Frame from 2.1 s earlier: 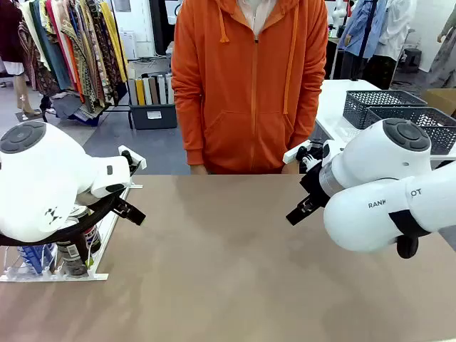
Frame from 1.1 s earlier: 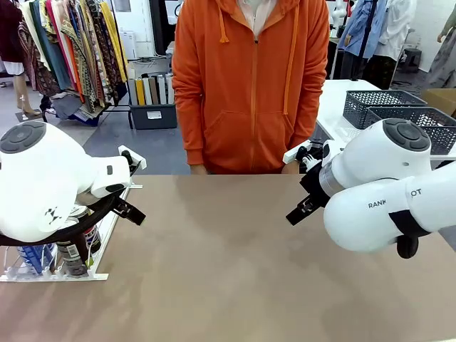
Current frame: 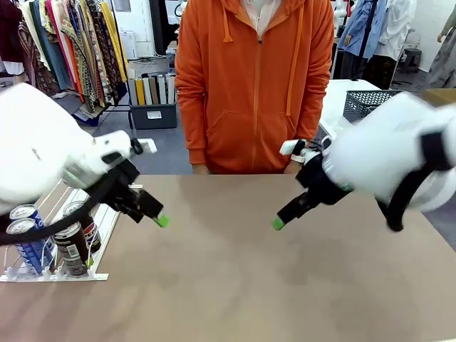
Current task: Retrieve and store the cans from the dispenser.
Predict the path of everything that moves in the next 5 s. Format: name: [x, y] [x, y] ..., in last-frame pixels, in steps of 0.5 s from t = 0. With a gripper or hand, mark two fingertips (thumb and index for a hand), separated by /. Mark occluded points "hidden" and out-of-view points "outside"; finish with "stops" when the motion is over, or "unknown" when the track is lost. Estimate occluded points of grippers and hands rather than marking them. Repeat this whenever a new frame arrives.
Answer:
dark gray plastic basket: hidden hidden [412, 130] [399, 156] [386, 181] [373, 207] [353, 217] stops
hand on the left: [209, 182]/[204, 190] [272, 172]/[267, 180] [334, 162]/[330, 169] [329, 160]/[325, 172] [324, 158]/[320, 175] [318, 157]/[316, 178] [299, 167]/[294, 190] [280, 161]/[280, 173] [231, 173]/[229, 182] [197, 184]/[192, 192] [199, 185]/[194, 193]
hand on the right: [284, 177]/[289, 187] [313, 157]/[313, 166] [342, 136]/[337, 146] [350, 142]/[350, 149] [358, 147]/[362, 152] [366, 153]/[375, 155] [351, 165]/[362, 167] [327, 165]/[336, 169] [296, 172]/[303, 178] [277, 177]/[282, 185] [280, 177]/[285, 185]
robot's left gripper: [164, 223]/[142, 217] [63, 142]/[54, 171] outside outside outside [16, 158]/outside [65, 215]/[26, 209] [67, 215]/[29, 209] [90, 237]/[54, 233] [92, 244]/[56, 240] [89, 241]/[60, 240]
robot's right gripper: [298, 215]/[277, 224] [369, 184]/[377, 159] [448, 172]/outside [441, 173]/outside stops

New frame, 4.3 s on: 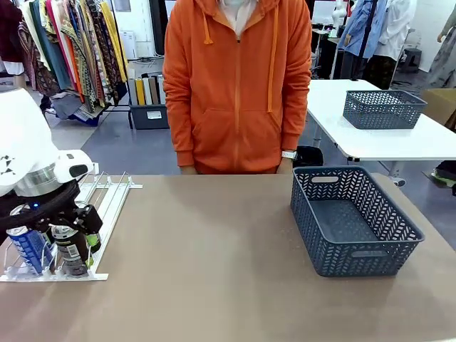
black Pepsi can: [72, 247] [73, 247] [73, 247] [58, 229] [33, 200] [11, 186] [21, 192] [98, 179] [175, 217] [221, 243] [220, 249]
black Pepsi can: [83, 228] [83, 228] [83, 228] [78, 234] [71, 245] stops
hand on the left: [197, 183]/[192, 192] [198, 184]/[193, 193] [200, 185]/[195, 193] [207, 185]/[202, 193] [218, 183]/[213, 191] [221, 182]/[216, 191] [222, 183]/[217, 192] [221, 185]/[216, 194] outside outside outside
hand on the right: [276, 177]/[281, 185] [279, 177]/[284, 185] [281, 177]/[286, 185] [287, 177]/[291, 186] [294, 177]/[299, 187] [299, 179]/[303, 188] stops
robot's left gripper: [92, 243]/[56, 240] [92, 242]/[57, 239] [85, 241]/[61, 240] [84, 238]/[59, 237] [43, 192]/[16, 190] outside [17, 181]/outside [104, 173]/[79, 169] [228, 218]/[206, 206] [229, 246]/[210, 231] [231, 249]/[213, 234]

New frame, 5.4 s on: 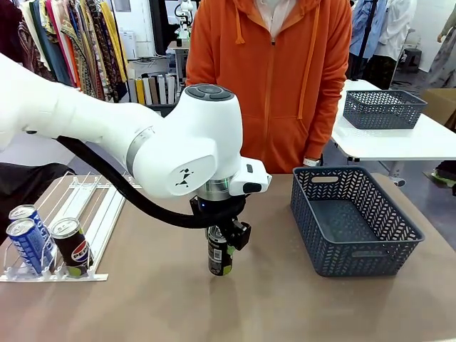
black Pepsi can: [220, 249] [219, 253] [219, 254] [219, 254] [221, 254] [244, 243] [297, 219] [351, 194] stops
hand on the left: outside outside outside [232, 175]/[217, 188] [234, 214]/[216, 235] [259, 229]/[248, 251] [312, 210]/[305, 228] [366, 192]/[361, 204] [272, 160]/[266, 167] [204, 180]/[198, 187] outside
hand on the right: [299, 181]/[304, 190] [298, 181]/[302, 190] [296, 182]/[301, 190] [294, 181]/[299, 190] [293, 176]/[297, 185] [293, 171]/[297, 181] outside outside [287, 177]/[291, 187] [277, 178]/[282, 187] [278, 180]/[283, 189]
robot's left gripper: [231, 251]/[212, 236] [237, 248]/[209, 226] [238, 235]/[208, 215] [173, 177]/[151, 167] [21, 158]/[19, 178] outside outside outside [8, 189]/outside [61, 216]/[21, 225] [78, 227]/[34, 234]

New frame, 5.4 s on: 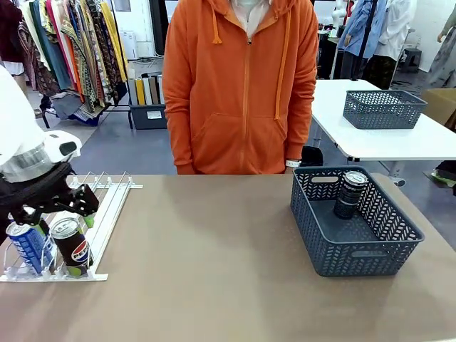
black Pepsi can: [73, 247] [73, 247] [73, 247] [73, 248] [64, 221] [36, 173] [35, 175] [93, 181] [199, 209] [235, 243] [233, 237]
hand on the left: outside outside outside outside outside [212, 187]/[207, 195] [222, 186]/[217, 194] outside outside outside outside
hand on the right: [281, 182]/[286, 190] [282, 177]/[287, 187] [282, 173]/[287, 183] [284, 172]/[289, 182] [286, 174]/[291, 184] [295, 179]/[300, 188] [303, 180]/[307, 189] [292, 179]/[297, 188] stops
robot's left gripper: [90, 225]/[49, 232] [93, 239]/[52, 244] [89, 238]/[56, 243] [86, 239]/[59, 243] [81, 217]/[53, 220] [41, 158]/[8, 161] [47, 167]/[15, 171] [85, 168]/[56, 168] [227, 209]/[202, 198] [249, 247]/[230, 230] [243, 239]/[223, 226]

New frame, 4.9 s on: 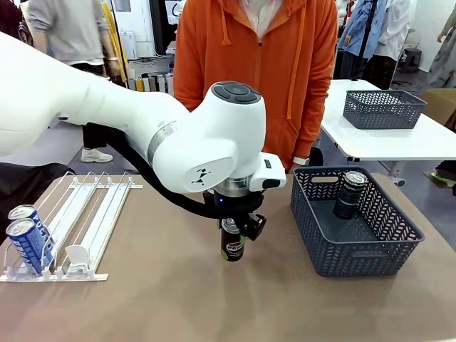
black Pepsi can: [233, 237] [232, 241] [231, 252] [231, 252] [231, 252] [231, 252] [301, 182] [310, 187] [319, 191] stops
hand on the left: outside outside outside outside [225, 165]/[222, 175] [249, 235]/[220, 253] [303, 160]/[304, 179] [280, 155]/[278, 169] [256, 151]/[251, 159] outside outside
hand on the right: [289, 179]/[294, 187] [289, 179]/[294, 188] [289, 180]/[294, 189] [289, 180]/[294, 189] [288, 180]/[293, 189] [286, 173]/[291, 183] outside outside [283, 178]/[288, 187] [278, 178]/[283, 187] [273, 178]/[278, 187]
robot's left gripper: [243, 240]/[224, 226] [244, 239]/[224, 226] [249, 236]/[218, 218] [248, 216]/[213, 201] [171, 158]/[136, 167] [22, 149]/[11, 189] [7, 146]/[2, 189] [3, 146]/outside [10, 160]/outside [13, 198]/outside [4, 206]/outside

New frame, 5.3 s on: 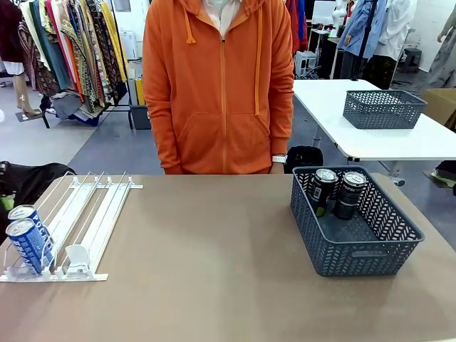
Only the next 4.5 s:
dark gray plastic basket: [354, 220] [354, 220] [354, 220] [355, 219] [366, 195] [395, 151] [413, 133] stops
black Pepsi can: [349, 195] [349, 195] [349, 195] [349, 195] [357, 174] [379, 140] [394, 126] [398, 125] stops
black Pepsi can: [321, 192] [321, 192] [321, 192] [321, 192] [332, 172] [365, 143] [391, 132] [397, 130] stops
blue Pocari Sweat can: [31, 247] [31, 247] [31, 247] [31, 247] [31, 247] [31, 247] [22, 239] [4, 207] [1, 197] [1, 195]
blue Pocari Sweat can: [33, 232] [33, 232] [33, 232] [33, 232] [33, 234] [33, 234] [29, 236] [23, 247] stops
hand on the left: outside outside [231, 169]/[226, 176] [280, 171]/[278, 191] [320, 165]/[316, 182] [374, 145]/[368, 155] [410, 133]/[403, 143] [346, 153]/[340, 162] [237, 177]/[231, 185] [198, 188]/[192, 196]
hand on the right: [269, 177]/[274, 187] [274, 173]/[279, 181] [292, 171]/[299, 173] [336, 170]/[349, 173] [355, 152]/[367, 152] [360, 122]/[369, 119] [369, 110]/[375, 110] [344, 133]/[353, 134] [308, 162]/[315, 167] [291, 173]/[296, 182]
robot's left gripper: [7, 207]/outside [44, 224]/outside [51, 240]/[6, 246] [51, 236]/[7, 243] [47, 240]/[15, 245] [43, 241]/[16, 245] [37, 234]/[9, 238] outside outside outside

